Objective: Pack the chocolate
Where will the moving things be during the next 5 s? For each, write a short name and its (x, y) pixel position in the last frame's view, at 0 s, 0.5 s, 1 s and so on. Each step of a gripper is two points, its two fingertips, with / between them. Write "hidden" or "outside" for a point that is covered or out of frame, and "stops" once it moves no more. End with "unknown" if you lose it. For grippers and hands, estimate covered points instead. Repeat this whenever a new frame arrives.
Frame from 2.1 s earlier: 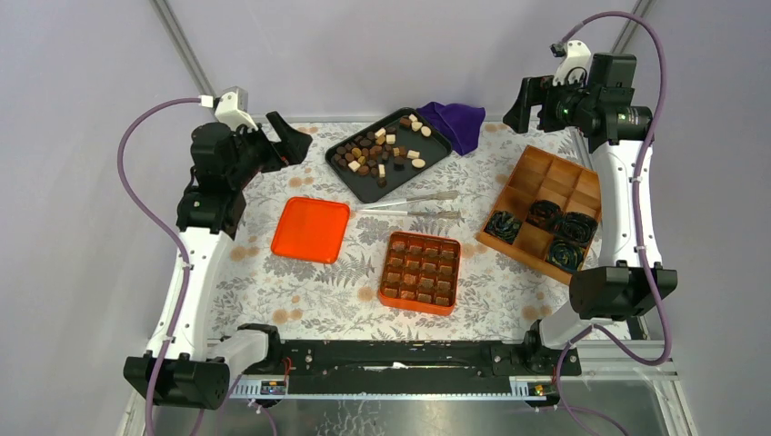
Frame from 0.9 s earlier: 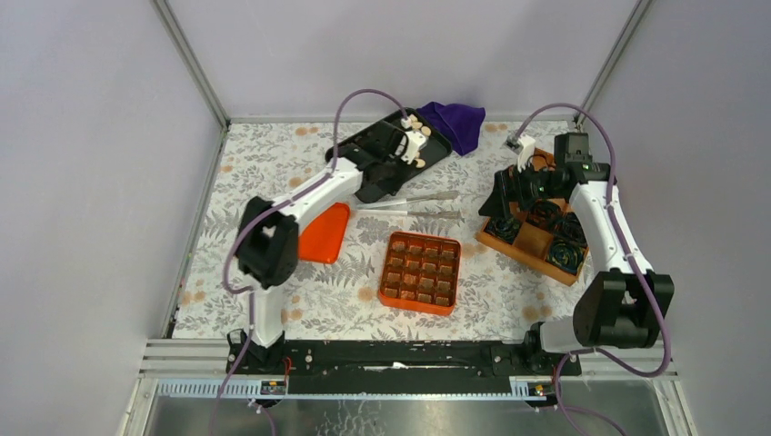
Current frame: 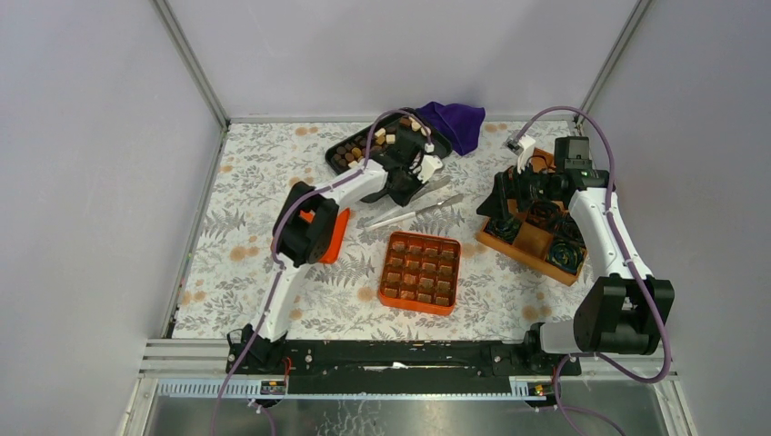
metal tongs with white handle: (412, 206) (418, 153) (434, 169) (458, 171) (463, 176) (465, 169) (473, 155) (470, 151) (463, 153) stops
robot's left gripper: (402, 200)/(402, 200) (405, 156)/(405, 156) (432, 175)/(432, 175) (461, 177)/(461, 177) (466, 183)/(466, 183) (460, 186)/(460, 185) (415, 185)/(415, 175) (442, 185)/(438, 176) (459, 179)/(452, 170) (468, 180)/(462, 172) (467, 179)/(461, 171)
robot's right gripper: (478, 210)/(495, 195) (474, 211)/(486, 192) (470, 182)/(478, 165) (458, 170)/(464, 164) (451, 174)/(451, 174) (450, 175)/(450, 175) (463, 151)/(463, 151) (461, 139)/(461, 139) (454, 142)/(454, 142) stops

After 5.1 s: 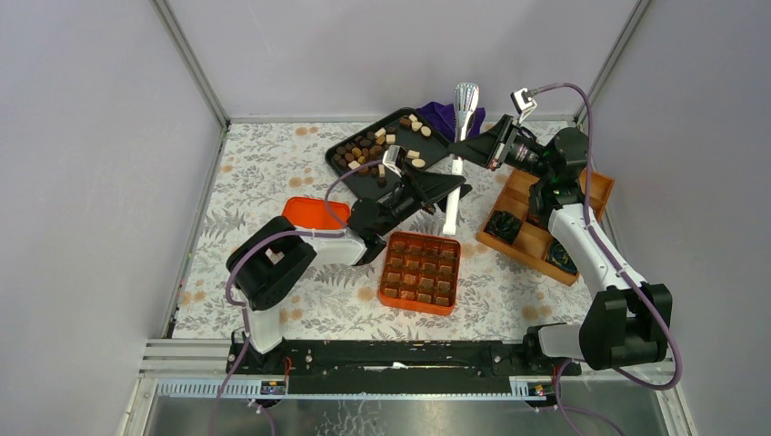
robot's left gripper: (467, 179)/(460, 170) (468, 179)/(461, 171) (470, 181)/(463, 173) (470, 182)/(464, 175) (470, 182)/(464, 175) (470, 182)/(465, 176) (473, 179)/(467, 171) (472, 172)/(469, 169) (463, 173)/(461, 171) (471, 177)/(469, 177) (482, 182)/(478, 182)
robot's right gripper: (449, 146)/(449, 146) (450, 146)/(450, 146) (452, 149)/(452, 149) (452, 150)/(452, 150) (455, 149)/(455, 150) (456, 152)/(457, 152) (456, 152)/(457, 152) (458, 152)/(459, 153) (466, 152)/(471, 146) (461, 152)/(466, 145) (462, 145)/(462, 143)

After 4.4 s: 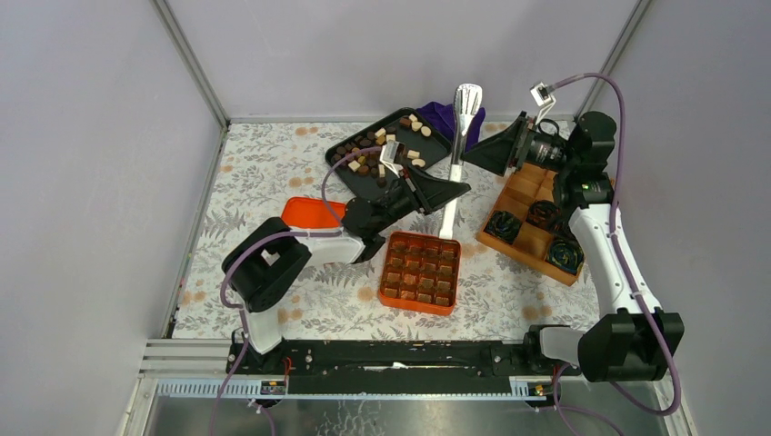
metal tongs with white handle: (458, 154) (464, 156) (470, 158) (474, 159) (471, 161) (468, 163) (433, 161) (391, 157) (366, 158) (360, 175) (370, 167)
robot's left gripper: (466, 177)/(464, 177) (479, 181)/(477, 182) (479, 180)/(471, 183) (479, 176)/(477, 178) (479, 176)/(479, 177) (477, 176)/(476, 176) (442, 172)/(442, 170) (398, 170)/(401, 165) (358, 171)/(366, 168) (352, 187)/(362, 185) (360, 177)/(370, 176)
robot's right gripper: (463, 155)/(470, 147) (462, 147)/(462, 144) (462, 143)/(462, 142) (461, 145)/(461, 145) (460, 146)/(461, 145) (460, 147)/(462, 144) (472, 157)/(480, 151) (477, 175)/(494, 168) (476, 190)/(495, 184) stops

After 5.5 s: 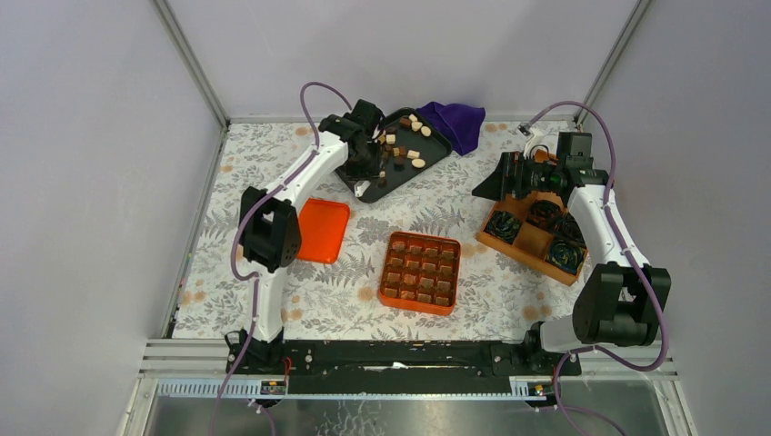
metal tongs with white handle: (372, 170) (373, 173) (374, 173) (371, 176) (370, 199) (380, 236) (377, 247) (377, 247) (373, 235) (358, 208) (346, 180)
white chocolate piece: (382, 171) hidden hidden hidden (394, 180) (408, 221) (400, 235) (399, 240) stops
robot's left gripper: (360, 182)/(370, 182) (362, 186)/(372, 186) (365, 185)/(372, 185) (362, 182)/(370, 182) (364, 212)/(371, 212) (372, 251)/(380, 253) (369, 257)/(377, 259) (368, 257)/(376, 259) (367, 257)/(377, 259) (353, 211)/(360, 211) (344, 187)/(351, 187)

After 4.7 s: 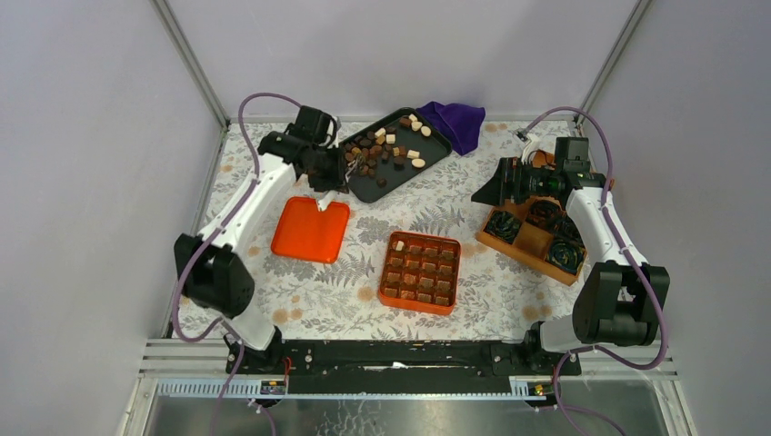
metal tongs with white handle: (341, 182) (351, 178) (362, 181) (363, 182) (364, 183) (365, 184) (364, 181) (367, 185) (378, 209) (387, 241) (389, 251)
dark chocolate piece: (382, 182) (382, 182) (382, 182) (381, 181) (381, 180) (381, 179) (380, 174) (386, 174) (406, 194) (418, 229) (418, 242)
robot's left gripper: (340, 190)/(347, 189) (346, 188)/(353, 188) (353, 190)/(361, 190) (356, 192)/(366, 193) (355, 194)/(365, 196) (356, 195)/(366, 197) (355, 192)/(365, 194) (355, 184)/(365, 185) (370, 219)/(380, 221) (379, 255)/(389, 257) (381, 261)/(391, 263)

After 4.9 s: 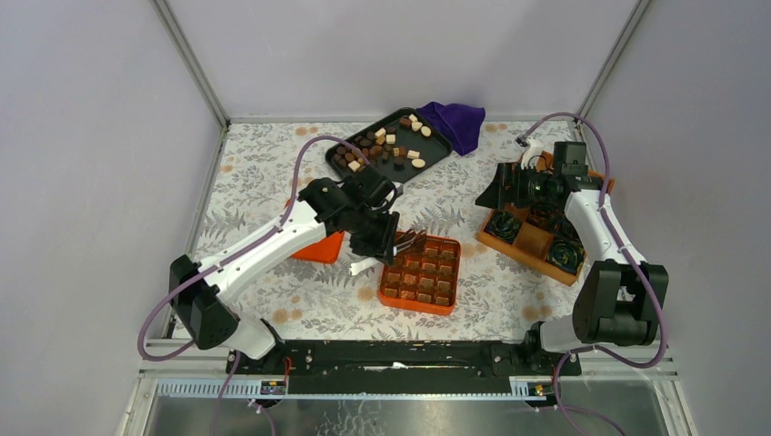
metal tongs with white handle: (389, 251) (389, 252) (387, 240) (385, 228) (382, 216) (378, 204) (365, 193) (355, 183) stops
robot's left gripper: (381, 260)/(391, 262) (381, 261)/(391, 263) (380, 260)/(391, 263) (381, 259)/(392, 261) (384, 253)/(395, 255) (364, 203)/(374, 203) (349, 190)/(359, 189) (347, 191)/(357, 191) (348, 190)/(359, 190) (350, 189)/(359, 189) (349, 184)/(356, 184)

